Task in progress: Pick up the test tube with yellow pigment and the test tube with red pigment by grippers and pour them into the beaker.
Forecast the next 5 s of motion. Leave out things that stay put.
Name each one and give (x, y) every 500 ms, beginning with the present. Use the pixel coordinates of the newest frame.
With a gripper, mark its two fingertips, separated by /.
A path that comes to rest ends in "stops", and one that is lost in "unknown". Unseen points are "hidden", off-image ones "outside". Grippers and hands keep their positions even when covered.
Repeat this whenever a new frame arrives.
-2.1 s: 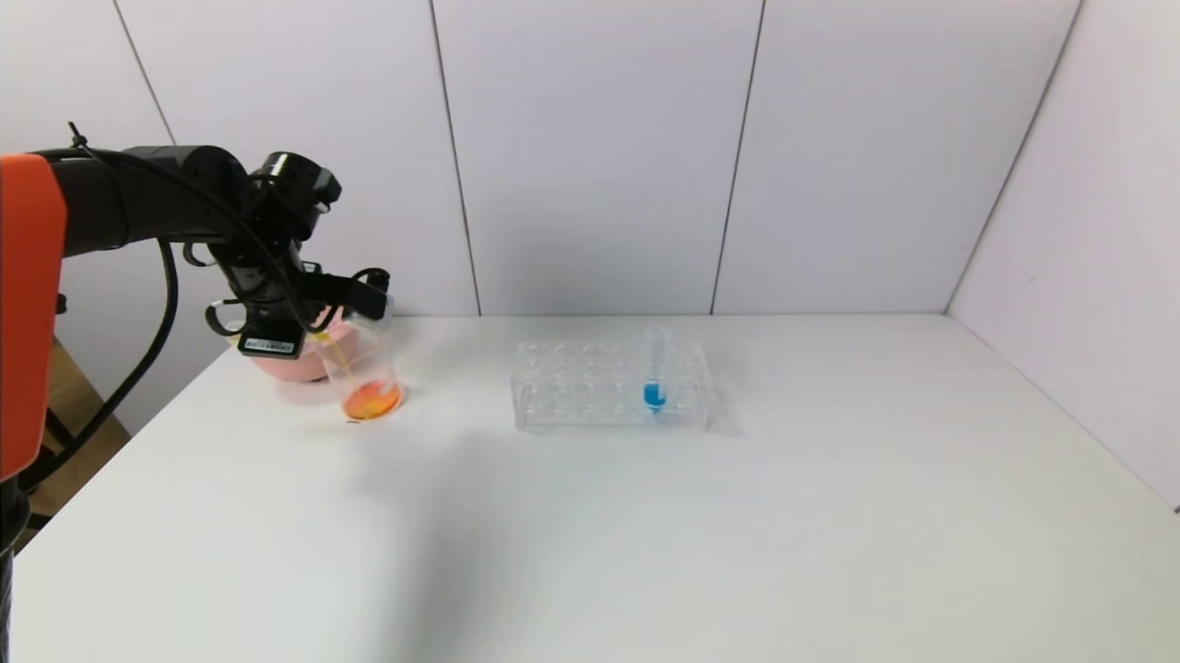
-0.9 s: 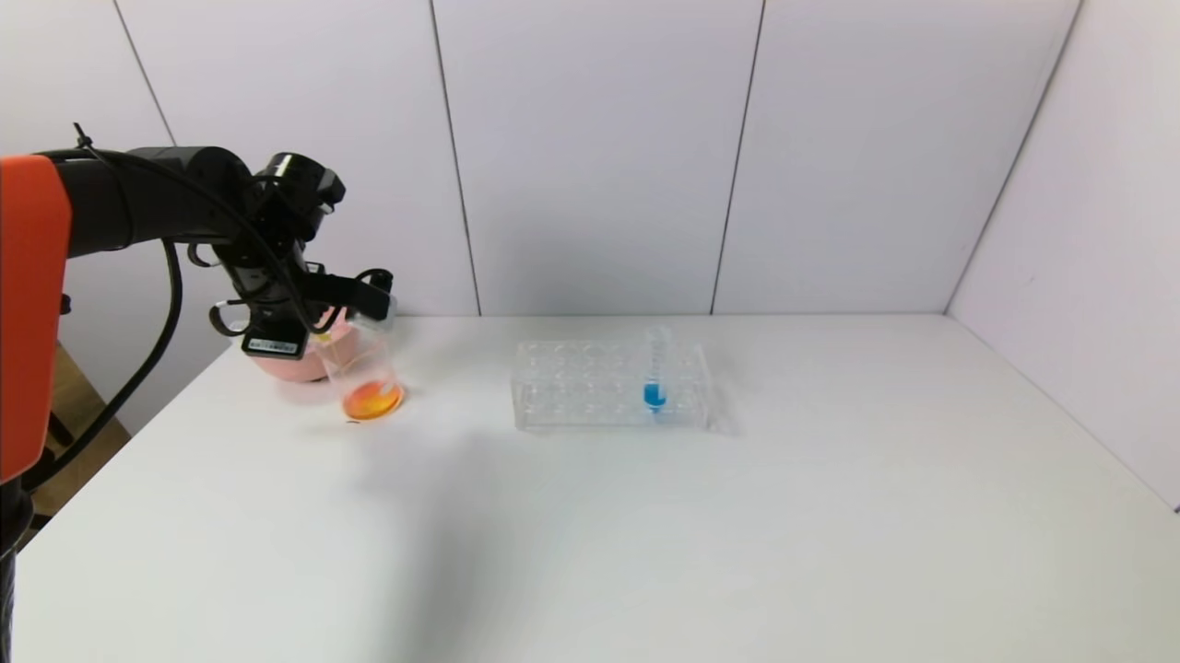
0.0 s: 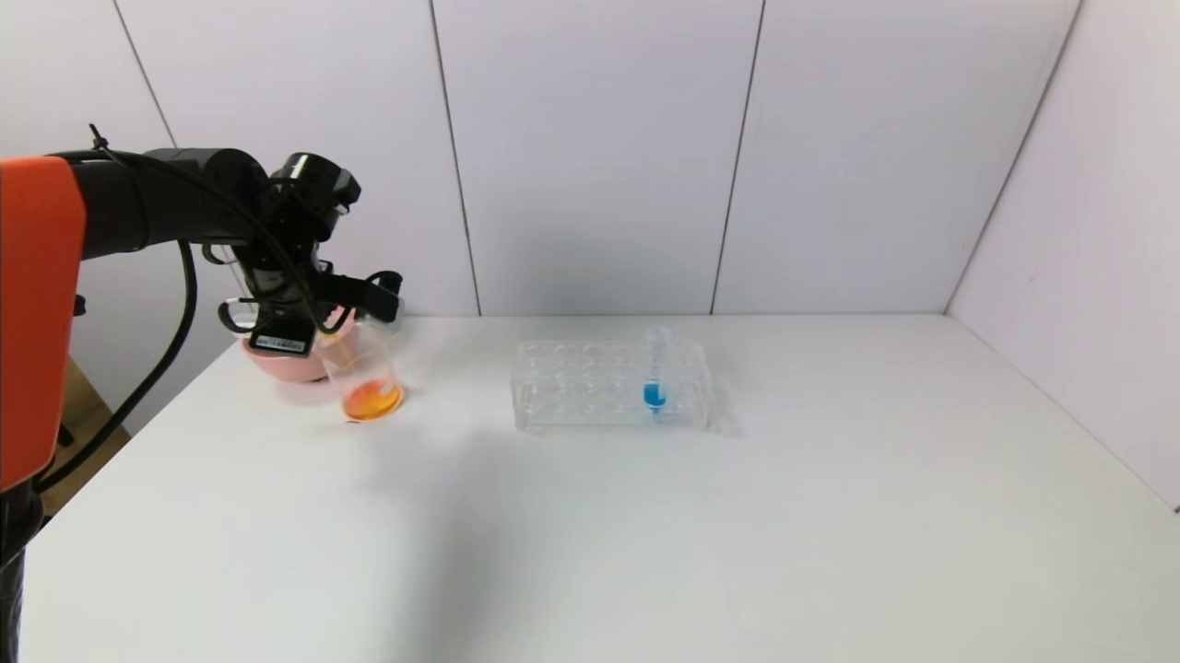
clear test tube with yellow pigment: (288, 304) (289, 306) (289, 306) (290, 305) (291, 304) (291, 301) (291, 298) (290, 297) (291, 300) (285, 295) (265, 273)

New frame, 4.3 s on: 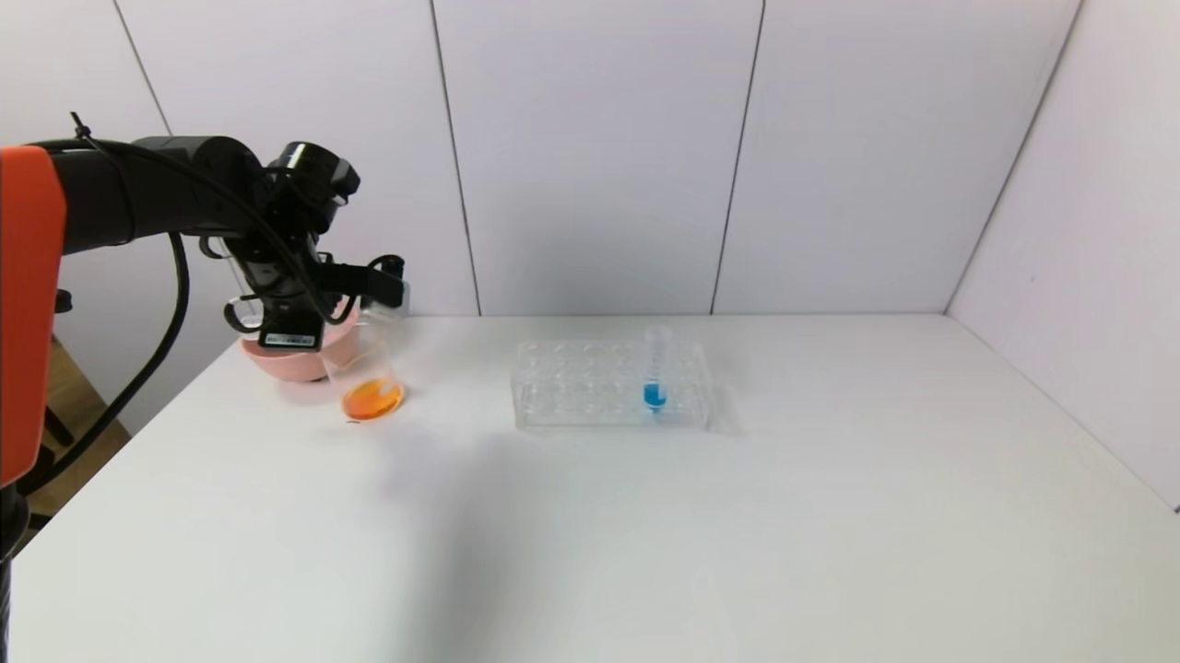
clear test tube with yellow pigment: (291, 302) (272, 281) (253, 259) (246, 251) (266, 271) (286, 290) (292, 311) (301, 328) (307, 334) stops
robot's left gripper: (313, 317)/(310, 335) (304, 314)/(302, 332) (290, 266)/(297, 284) (242, 191)/(264, 200) (245, 213)/(268, 214) (267, 251)/(286, 249) (277, 284)/(295, 282) (257, 287)/(306, 282) (232, 274)/(309, 267) (175, 185)/(268, 192) outside/(110, 160)

